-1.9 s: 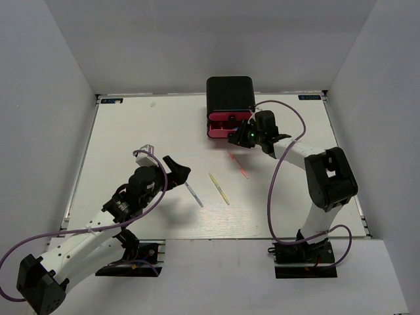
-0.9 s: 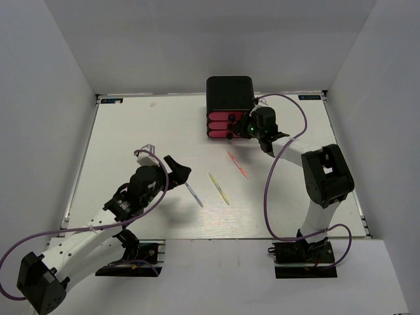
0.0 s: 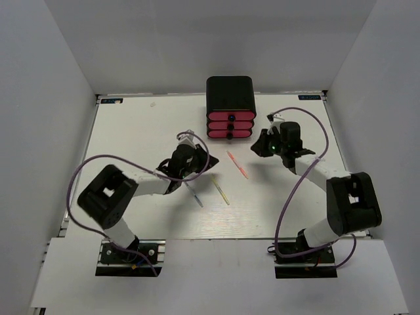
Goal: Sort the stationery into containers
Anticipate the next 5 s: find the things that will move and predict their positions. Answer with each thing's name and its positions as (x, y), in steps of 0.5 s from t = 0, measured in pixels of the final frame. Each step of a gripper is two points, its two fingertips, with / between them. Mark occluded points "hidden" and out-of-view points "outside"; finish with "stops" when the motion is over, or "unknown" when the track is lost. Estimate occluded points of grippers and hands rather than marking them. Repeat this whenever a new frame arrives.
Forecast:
pink bottom drawer: (230, 130) (230, 130) (230, 130) (230, 130) (230, 130) (230, 131) (228, 135) (228, 139) stops
robot's left gripper: (215, 160)/(217, 159) (223, 151)/(229, 145) (223, 142)/(229, 136) (223, 141)/(229, 136) (226, 139)/(232, 134) (227, 137)/(231, 134) (226, 146)/(229, 143) (222, 151)/(229, 145) (208, 154)/(218, 148) (180, 169)/(193, 162) (173, 182)/(187, 173)
robot's right gripper: (251, 147)/(252, 147) (260, 155)/(262, 154) (263, 155)/(264, 154) (264, 154)/(265, 154) (264, 156)/(265, 156) (256, 159)/(263, 157) (252, 167)/(259, 160) (245, 175)/(251, 166) (238, 172)/(245, 163) (235, 169)/(241, 162) (240, 174)/(240, 174)

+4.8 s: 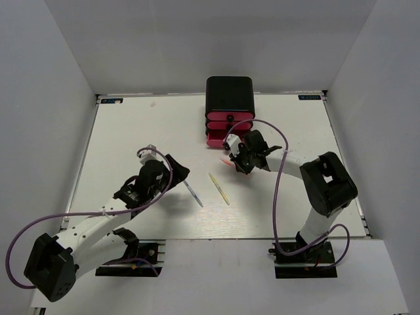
orange pen: (235, 166) (231, 152) (230, 138) (227, 135) (228, 139) stops
blue pen: (192, 192) (192, 192) (192, 192) (192, 192) (192, 192) (192, 192) (193, 193) (202, 185) (223, 155) (231, 139) (231, 137)
robot's left gripper: (174, 178)/(188, 170) (174, 187)/(189, 178) (174, 190)/(188, 180) (175, 191)/(190, 182) (176, 192)/(191, 182) (181, 191)/(195, 183) (189, 190)/(193, 187) (198, 188)/(198, 187) (224, 144)/(225, 144) (227, 133)/(227, 132) (226, 134)/(226, 134)
robot's right gripper: (238, 169)/(238, 168) (237, 154)/(237, 154) (236, 137)/(236, 137) (232, 134)/(232, 134) (233, 137)/(233, 132) (245, 133)/(245, 133) (250, 149)/(250, 149) (243, 158)/(255, 143) (254, 156)/(254, 156) (263, 149)/(263, 149) (265, 148)/(265, 148)

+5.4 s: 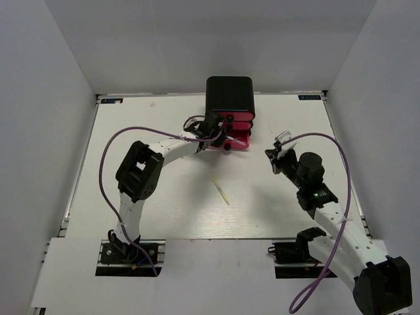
yellow pen: (219, 189) (219, 189) (219, 189) (219, 189) (219, 189) (219, 188) (220, 182) (228, 163) (232, 138) (228, 138) (227, 138)
robot's left gripper: (225, 136)/(225, 136) (226, 137)/(226, 136) (224, 138)/(226, 133) (215, 146)/(218, 138) (180, 177)/(190, 162) (158, 187)/(168, 173) (160, 188)/(174, 175) (164, 186)/(178, 174) (171, 185)/(186, 174) (173, 184)/(187, 173) (175, 185)/(190, 175)
robot's right gripper: (266, 150)/(266, 150) (267, 151)/(267, 151) (267, 152)/(267, 152) (248, 178)/(255, 166) (229, 187)/(232, 177) (213, 189)/(219, 180) (218, 188)/(222, 183) (230, 172)/(230, 171) (234, 136)/(234, 135) (228, 140)/(228, 139) (228, 138)/(228, 134)

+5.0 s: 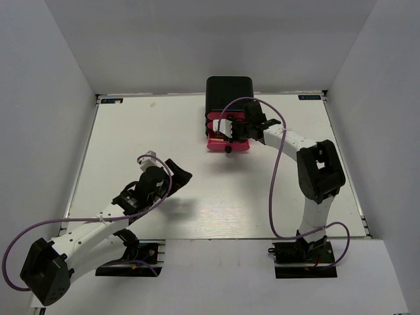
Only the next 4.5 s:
pink bottom drawer: (228, 141) (228, 141) (228, 141) (228, 141) (228, 141) (229, 138) (229, 135) (229, 132) stops
robot's left gripper: (175, 185)/(190, 175) (194, 174)/(197, 172) (215, 166)/(216, 165) (228, 151)/(229, 150) (228, 155)/(228, 155) (229, 154)/(229, 154) (231, 148)/(233, 146) (230, 144)/(232, 141) (230, 142)/(233, 138) (222, 157)/(229, 150)
robot's right gripper: (228, 138)/(228, 134) (231, 138)/(231, 138) (249, 150)/(250, 150) (256, 152)/(256, 151) (257, 152)/(258, 151) (258, 151)/(258, 150) (260, 151)/(260, 150) (261, 151)/(262, 150) (263, 150)/(264, 149) (256, 157)/(269, 147)

